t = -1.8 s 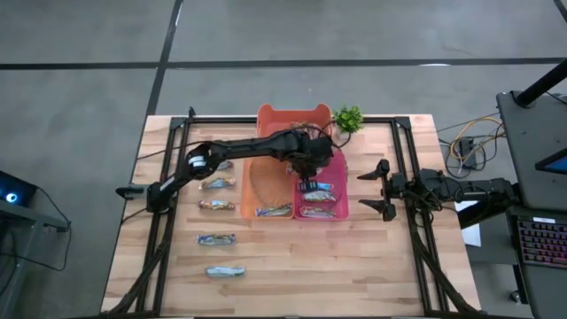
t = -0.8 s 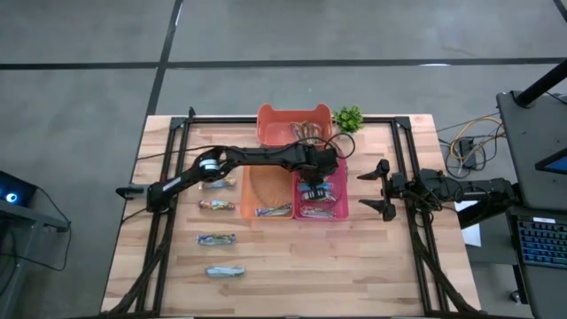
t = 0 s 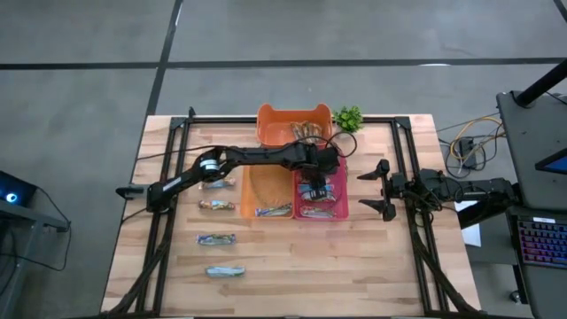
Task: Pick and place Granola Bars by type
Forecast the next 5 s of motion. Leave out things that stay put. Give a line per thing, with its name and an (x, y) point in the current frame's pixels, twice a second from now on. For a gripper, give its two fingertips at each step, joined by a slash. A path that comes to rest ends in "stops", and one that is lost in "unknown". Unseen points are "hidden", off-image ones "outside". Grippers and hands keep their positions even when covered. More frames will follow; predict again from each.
robot's left gripper: (323, 175)/(324, 181) (321, 167)/(322, 178) (314, 167)/(314, 179) (299, 175)/(298, 187) (278, 182)/(277, 194) (250, 181)/(249, 192) (232, 173)/(231, 184) (225, 173)/(224, 183) (222, 176)/(222, 186) (220, 179)/(220, 187) (221, 180)/(221, 180)

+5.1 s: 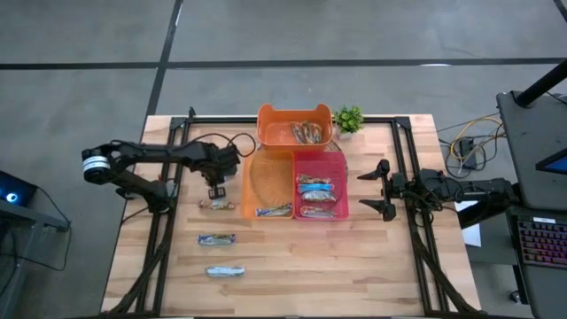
blue and brown granola bar: (218, 180) (221, 169) (226, 160) (239, 150) (267, 134) (283, 122) (293, 123) (295, 125) (292, 128) (290, 131) (286, 132)
robot's left gripper: (224, 177)/(224, 178) (223, 168)/(223, 168) (226, 161)/(226, 161) (239, 154)/(239, 154) (265, 136)/(266, 136) (283, 123)/(283, 123) (297, 124)/(297, 124) (297, 125)/(297, 125) (296, 128)/(296, 128) (292, 131)/(295, 131) (292, 123)/(303, 124)

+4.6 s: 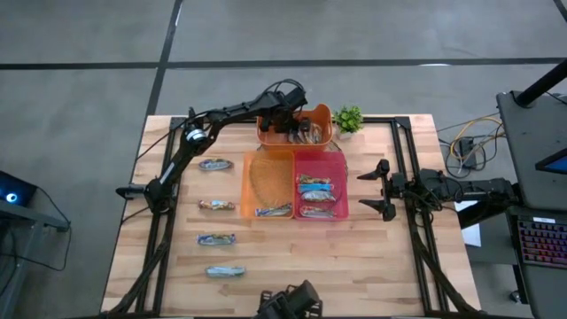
robot's left gripper: (291, 131)/(296, 131) (293, 120)/(306, 122) (298, 111)/(310, 116) (301, 114)/(308, 124) (291, 142)/(293, 157) (266, 188)/(264, 205) (247, 217)/(244, 236) (235, 238)/(233, 257) (229, 257)/(227, 277) (220, 263)/(218, 282) (223, 265)/(221, 284)

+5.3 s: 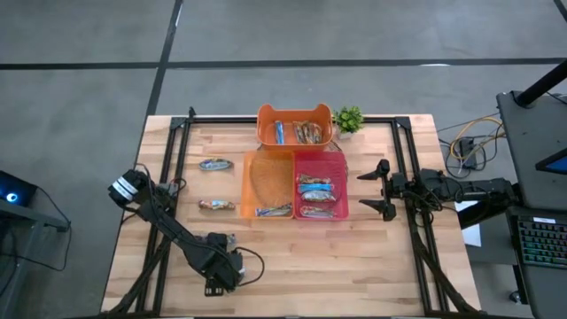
pale blue granola bar: (225, 271) (225, 271) (225, 271) (226, 270) (234, 258) (252, 230) (268, 200) (284, 165) (291, 142) (294, 125) (297, 109)
robot's left gripper: (225, 265)/(223, 283) (226, 264)/(224, 282) (225, 265)/(224, 277) (225, 266)/(224, 273) (230, 269)/(230, 270) (245, 245)/(245, 245) (266, 205)/(266, 205) (282, 170)/(282, 170) (297, 138)/(297, 138) (297, 111)/(297, 111) (299, 107)/(299, 107)

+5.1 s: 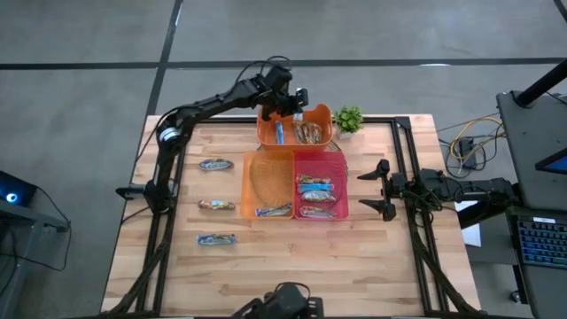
pale blue granola bar: (298, 105) (309, 111) (302, 119) (298, 121) (292, 123) stops
robot's left gripper: (300, 109)/(300, 109) (312, 112)/(312, 112) (306, 123)/(306, 123) (299, 124)/(299, 124) (292, 127)/(292, 127) (291, 129)/(291, 128) (291, 129)/(294, 127) (287, 129)/(298, 125) (289, 120)/(301, 116) (293, 103)/(305, 100) (300, 117)/(311, 118)

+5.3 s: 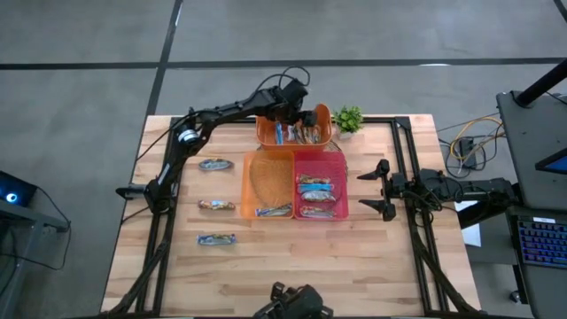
robot's left gripper: (299, 119)/(310, 121) (298, 111)/(309, 115) (292, 119)/(303, 121) (297, 110)/(308, 115) (298, 130)/(304, 141) (270, 162)/(272, 175) (236, 186)/(237, 201) (223, 213)/(223, 228) (225, 230)/(223, 245) stops

